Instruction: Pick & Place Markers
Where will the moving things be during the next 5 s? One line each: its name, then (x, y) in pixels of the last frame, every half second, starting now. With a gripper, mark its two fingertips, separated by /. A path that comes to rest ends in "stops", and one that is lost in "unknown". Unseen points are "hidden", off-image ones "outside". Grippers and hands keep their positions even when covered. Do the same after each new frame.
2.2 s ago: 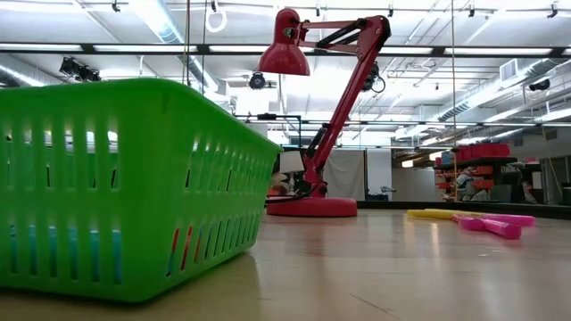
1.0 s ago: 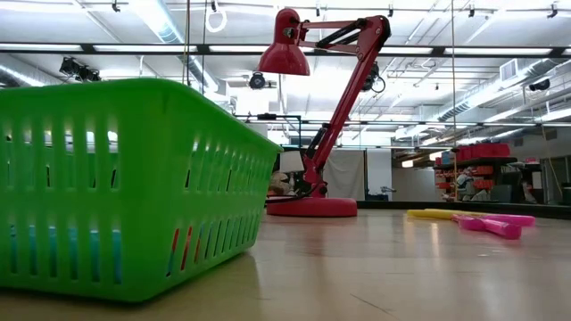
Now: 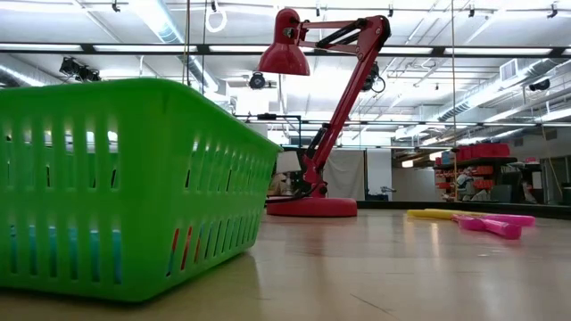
robot's left gripper: outside outside outside outside (192, 18)/(191, 13) (206, 49)/(205, 45) (197, 117)/(196, 115) (191, 175)/(190, 174) (177, 212)/(174, 212) (180, 210)/(170, 210) (223, 136)/(217, 124)

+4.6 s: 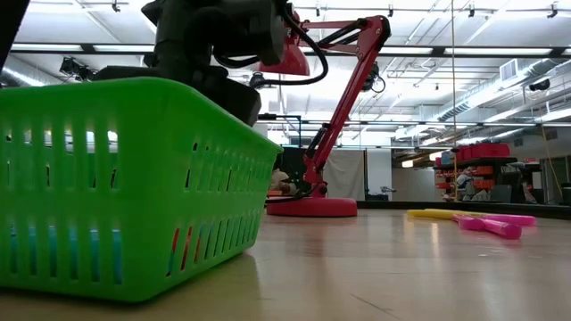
robot's left gripper: (181, 207)/(170, 206) (239, 112)/(235, 99) (283, 29)/(286, 2) outside outside outside outside outside outside stops
robot's right gripper: outside outside outside outside outside outside outside/(469, 19) (494, 38)/(461, 55) (508, 108)/(472, 118) (525, 155)/(486, 161) (543, 190)/(498, 192)

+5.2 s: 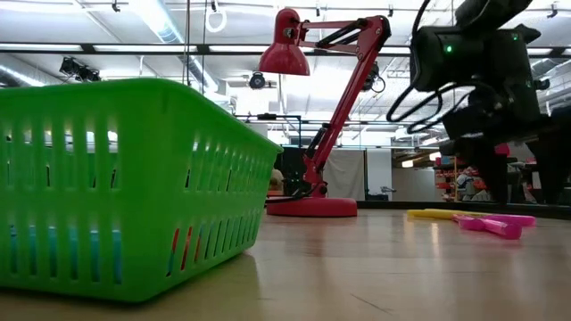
pink marker: (505, 220) (505, 220) (505, 220) (506, 196) (507, 172) (545, 127) (559, 69) hidden hidden hidden hidden
robot's right gripper: (551, 202)/(504, 203) (540, 221)/(493, 219) (522, 224)/(496, 222) (513, 220)/(511, 219) (517, 171)/(514, 171) (556, 124)/(552, 125) outside outside outside outside outside

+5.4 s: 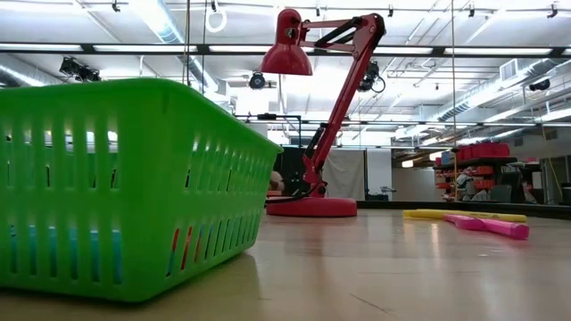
robot's left gripper: outside outside outside outside outside outside (189, 23)/(187, 19) (188, 77)/(186, 74) (174, 139)/(172, 138) (175, 191)/(172, 191) (167, 212)/(160, 212)

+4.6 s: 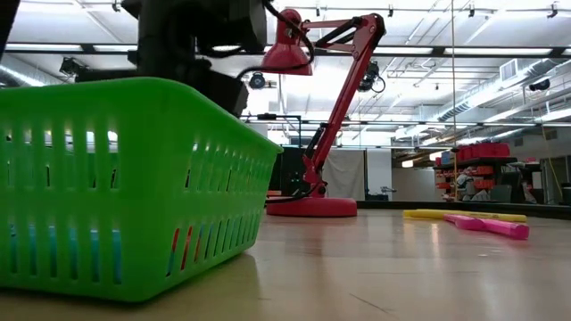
robot's left gripper: (174, 199)/(171, 200) (164, 212)/(154, 212) (187, 160)/(171, 152) (249, 20)/outside outside outside stops
robot's right gripper: outside outside outside outside outside outside (439, 27)/(444, 37) (441, 42)/(446, 51) (450, 106)/(453, 111) (467, 162)/(470, 165) (466, 196)/(468, 197)

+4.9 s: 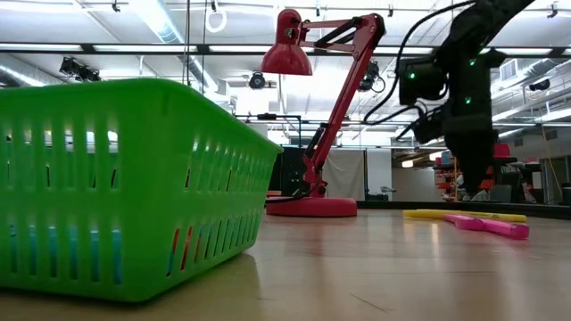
yellow marker: (474, 215) (473, 215) (476, 214) (491, 198) (485, 157) (401, 196) (345, 219) (332, 222) (319, 224) stops
robot's left gripper: outside outside outside outside outside outside outside outside outside outside (281, 21)/outside
robot's right gripper: (470, 189)/(472, 191) (467, 218)/(469, 215) (470, 219)/(470, 218) (485, 200)/(485, 200) (492, 133)/(492, 133) (454, 52)/(454, 53) (439, 16)/(439, 16) stops

